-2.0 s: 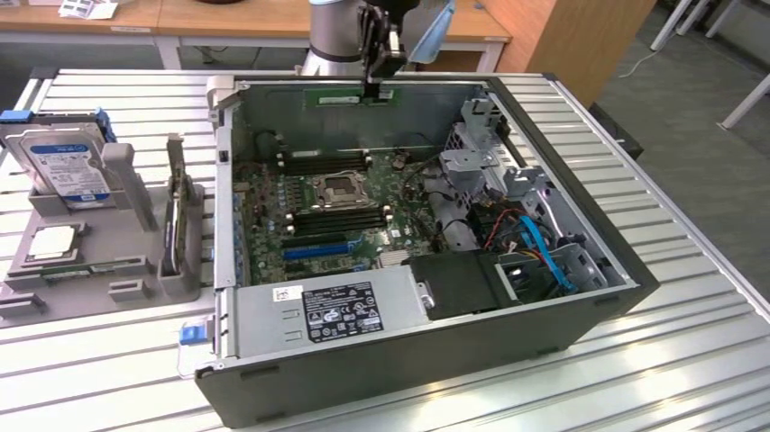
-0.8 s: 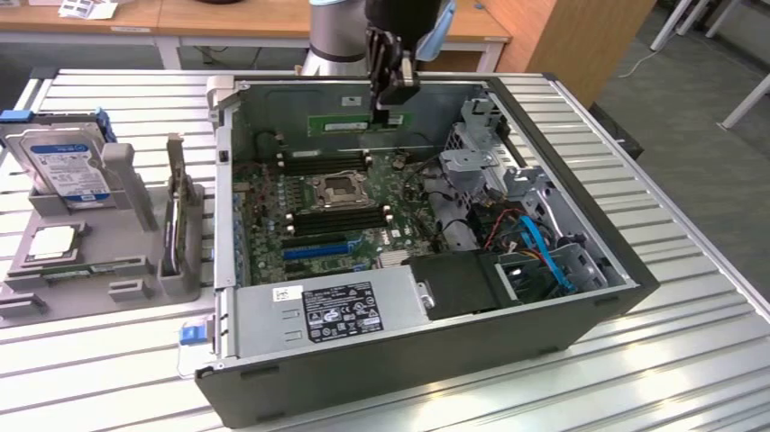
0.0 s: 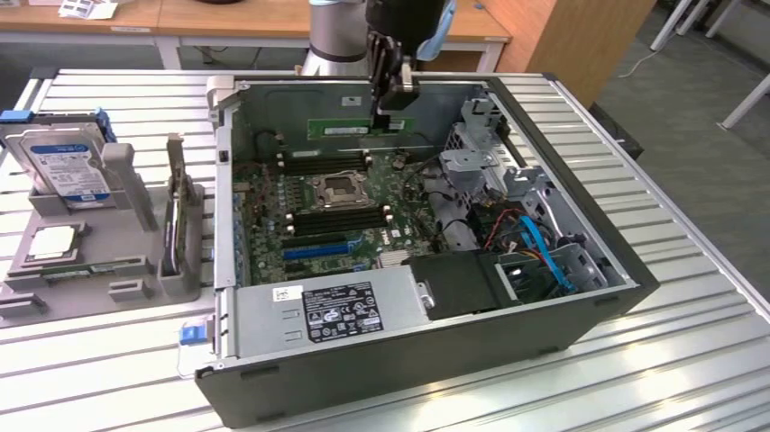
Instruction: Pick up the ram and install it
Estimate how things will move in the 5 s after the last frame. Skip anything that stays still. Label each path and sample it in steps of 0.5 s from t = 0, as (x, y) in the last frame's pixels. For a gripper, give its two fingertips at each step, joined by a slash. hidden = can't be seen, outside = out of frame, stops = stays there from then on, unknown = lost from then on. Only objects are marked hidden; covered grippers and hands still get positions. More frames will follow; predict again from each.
green RAM stick: (361, 128) (361, 128) (360, 133) (355, 138) (343, 145) (342, 150) (340, 155) (340, 161) (339, 166) (339, 171) (339, 176)
gripper: (378, 123)/(378, 124) (378, 123)/(378, 124) (377, 127)/(377, 128) (374, 133)/(374, 134) (362, 140)/(362, 141) (360, 145)/(360, 146) (359, 151)/(359, 152) (358, 156)/(358, 157) (356, 162)/(356, 163) (355, 167)/(356, 169) (355, 173)/(355, 174)

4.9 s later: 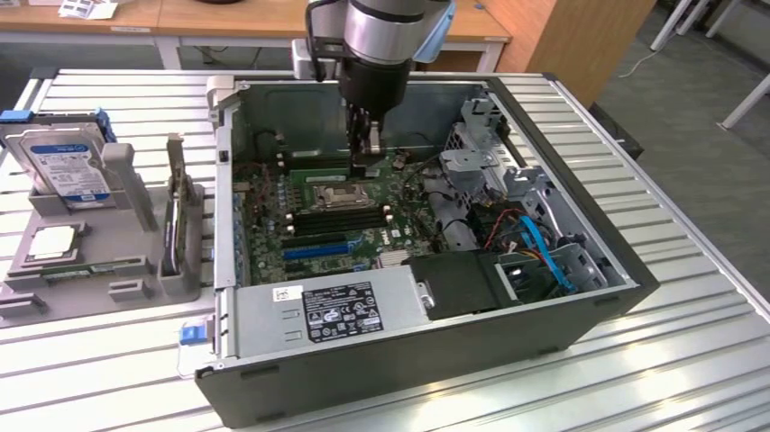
green RAM stick: (339, 175) (338, 180) (338, 186) (339, 191) (340, 197) (340, 200) (338, 205) stops
gripper: (355, 172)/(355, 173) (354, 177)/(355, 178) (354, 181)/(354, 182) (354, 183)/(355, 184) (356, 192)/(357, 193) (356, 196)/(356, 197) (355, 200)/(356, 201) (355, 204)/(355, 205) stops

